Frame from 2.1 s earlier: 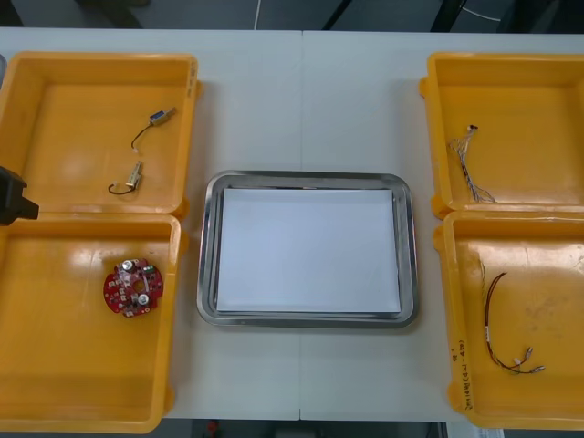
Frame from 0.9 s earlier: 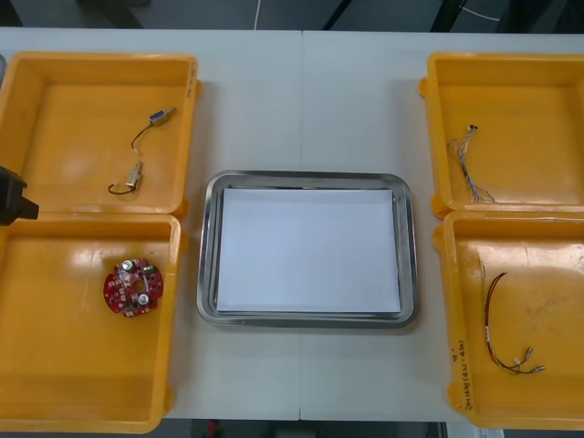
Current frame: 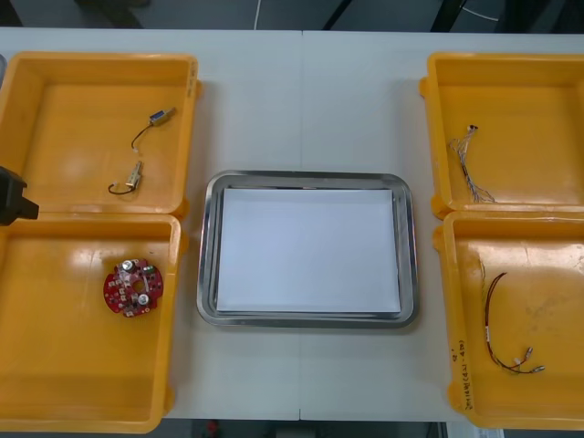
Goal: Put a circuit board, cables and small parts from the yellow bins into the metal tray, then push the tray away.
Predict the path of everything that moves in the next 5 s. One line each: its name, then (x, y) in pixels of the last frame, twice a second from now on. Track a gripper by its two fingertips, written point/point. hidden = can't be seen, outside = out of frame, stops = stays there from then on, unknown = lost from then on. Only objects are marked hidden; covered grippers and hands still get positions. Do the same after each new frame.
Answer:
robot's left gripper: (34, 214)/outside (34, 214)/outside (34, 214)/outside (34, 214)/outside (47, 228)/(13, 230) (55, 235)/(25, 229) (88, 251)/(64, 238) (102, 274)/(86, 250) (128, 283)/(114, 258) (142, 301)/(129, 277) (149, 305)/(137, 281)
robot's right gripper: outside outside outside outside outside (571, 262)/outside (541, 288)/(575, 290) (519, 327)/(553, 328) (515, 338)/(549, 341) (507, 336)/(541, 340) (493, 327)/(525, 330)

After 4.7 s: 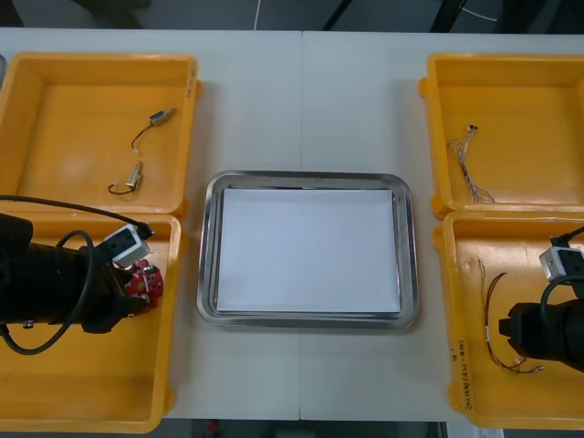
round red circuit board: (133, 287) (133, 287) (133, 287) (133, 287) (133, 287) (133, 286) (123, 278) (103, 250) (101, 245) (112, 246) (140, 240)
red, black and yellow cable: (498, 328) (498, 328) (498, 328) (498, 328) (498, 328) (498, 328) (499, 328) (511, 326) (548, 315) (564, 274) (572, 237)
robot's left gripper: (146, 305)/(133, 281) (153, 306)/(141, 281) (155, 309)/(143, 285) (157, 309)/(145, 285) (156, 308)/(144, 285) (154, 300)/(150, 292) (142, 297)/(139, 289) (123, 266)/(119, 259) (111, 252)/(107, 245) (127, 260)/(122, 253) (156, 250)/(149, 243)
robot's right gripper: (502, 329)/(535, 332) (489, 328)/(520, 331) (479, 336)/(508, 339) (474, 345)/(504, 347) (475, 342)/(505, 344) (474, 343)/(504, 345) (487, 343)/(488, 343) (502, 340)/(503, 340) (552, 337)/(552, 337) (565, 284)/(565, 284) (574, 253)/(575, 253)

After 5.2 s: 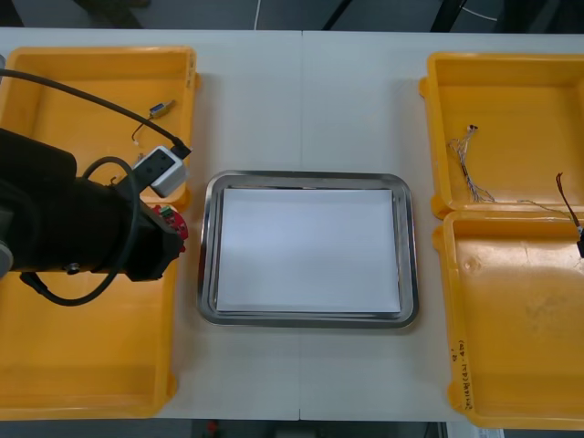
round red circuit board: (154, 235) (205, 255) (227, 267) (243, 276) (255, 284) stops
red, black and yellow cable: (578, 229) (558, 204) (552, 207) (551, 217) (550, 224) (551, 225) (546, 224) (530, 215) (515, 206) (440, 210) (397, 224)
robot's left gripper: (177, 244)/(170, 237) (232, 259)/(224, 254) (262, 274)/(255, 268) (277, 280)/(269, 275) (276, 283)/(269, 277) (285, 287)/(261, 270) (272, 269)/(245, 255) (232, 221)/(202, 213) (186, 183)/(155, 181) (156, 161)/(126, 154) (136, 151)/(108, 149)
robot's right gripper: (580, 249)/(581, 249) (563, 220)/(563, 220) (558, 221)/(559, 221) (556, 239)/(556, 239) (557, 243)/(557, 243) (557, 244)/(557, 244) (557, 244)/(557, 244) (550, 238)/(550, 238) (523, 219)/(523, 219) (447, 217)/(447, 216) (403, 232)/(404, 231)

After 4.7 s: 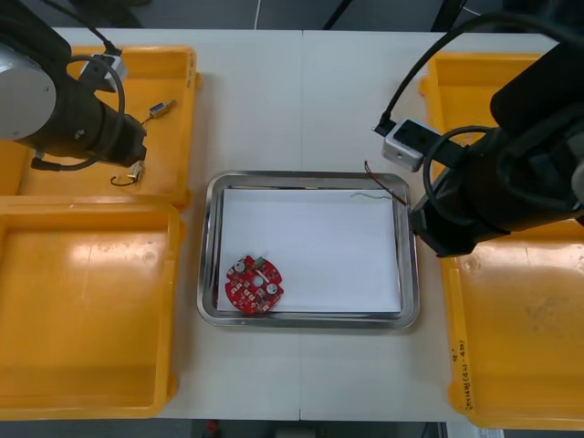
red, black and yellow cable: (411, 212) (389, 233) (367, 254) (351, 266) (343, 270) stops
small metal solenoid with black wire: (132, 172) (132, 172) (132, 172) (132, 172) hidden hidden (122, 150) (127, 139) (168, 136) (209, 175) (227, 195)
robot's left gripper: (143, 155)/(113, 150) (134, 152)/(107, 146) (133, 152)/(107, 145) (143, 167)/(118, 159) (149, 174)/(126, 166) (140, 169)/(133, 166) (119, 145)/(111, 143) (129, 137)/(121, 133) (180, 135)/(171, 134) (223, 178)/(214, 176) (239, 197)/(231, 196)
robot's right gripper: (421, 221)/(421, 220) (392, 237)/(393, 236) (369, 257)/(369, 256) (367, 273)/(367, 273) (361, 287)/(363, 276) (361, 300)/(365, 270) (368, 277)/(375, 246) (369, 223)/(381, 195) (407, 183)/(424, 156) (452, 136)/(477, 117) (483, 120)/(512, 103)

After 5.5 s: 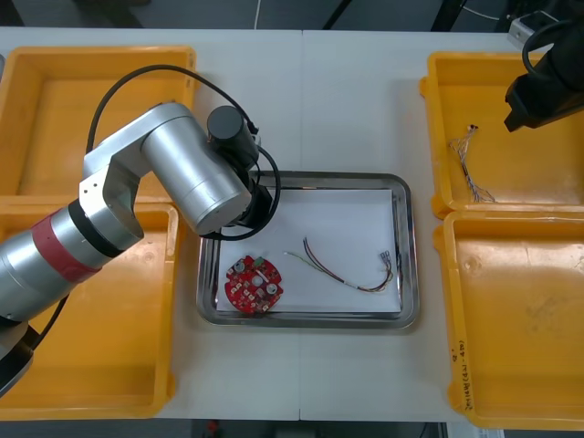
white and grey wire bundle: (468, 165) (468, 165) (468, 165) (468, 165) (468, 165) (469, 166) (470, 166) (475, 166) (480, 154) (482, 134) (473, 120)
robot's left gripper: (248, 212)/(240, 210) (252, 213)/(240, 211) (270, 209)/(242, 205) (260, 184)/(230, 183) (210, 138)/(179, 143) (166, 112)/(136, 110) (154, 102)/(129, 90) (134, 102)/(111, 94) (142, 105)/(121, 92) (160, 117)/(143, 99) (162, 118)/(144, 101)
robot's right gripper: (509, 129)/(540, 117) (516, 143)/(547, 134) (502, 142)/(531, 136) (474, 150)/(501, 148) (464, 168)/(490, 165) (458, 180)/(483, 178) (460, 178)/(482, 178) (473, 181)/(473, 181) (487, 166)/(487, 166) (495, 127)/(495, 126) (472, 122)/(472, 122)

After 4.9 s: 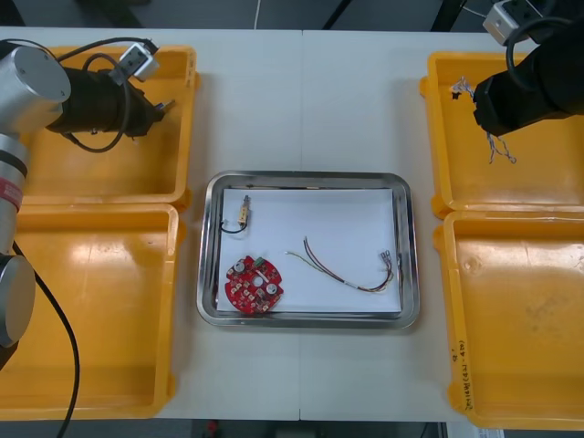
white and grey wire bundle: (484, 119) (432, 128) (396, 139) (360, 161) (355, 192) (350, 217) (345, 221) stops
small solenoid with blue label: (155, 115) (155, 115) (155, 115) (156, 115) (156, 115) (152, 114) (132, 99) (126, 76) (147, 79) (184, 93) (202, 116)
robot's left gripper: (163, 116)/(145, 99) (164, 122)/(145, 107) (166, 120)/(147, 105) (167, 118)/(150, 105) (162, 115)/(156, 110) (159, 115)/(153, 111) (137, 107)/(132, 102) (130, 76)/(122, 72) (152, 83)/(144, 78) (189, 98)/(180, 95) (215, 138)/(205, 138)
robot's right gripper: (479, 120)/(480, 120) (428, 127)/(428, 127) (393, 139)/(393, 138) (356, 161)/(356, 160) (359, 192)/(359, 191) (352, 215)/(352, 214) (350, 223)/(350, 221) (355, 244)/(359, 217) (365, 242)/(369, 212) (367, 186)/(383, 158) (426, 137)/(453, 117)

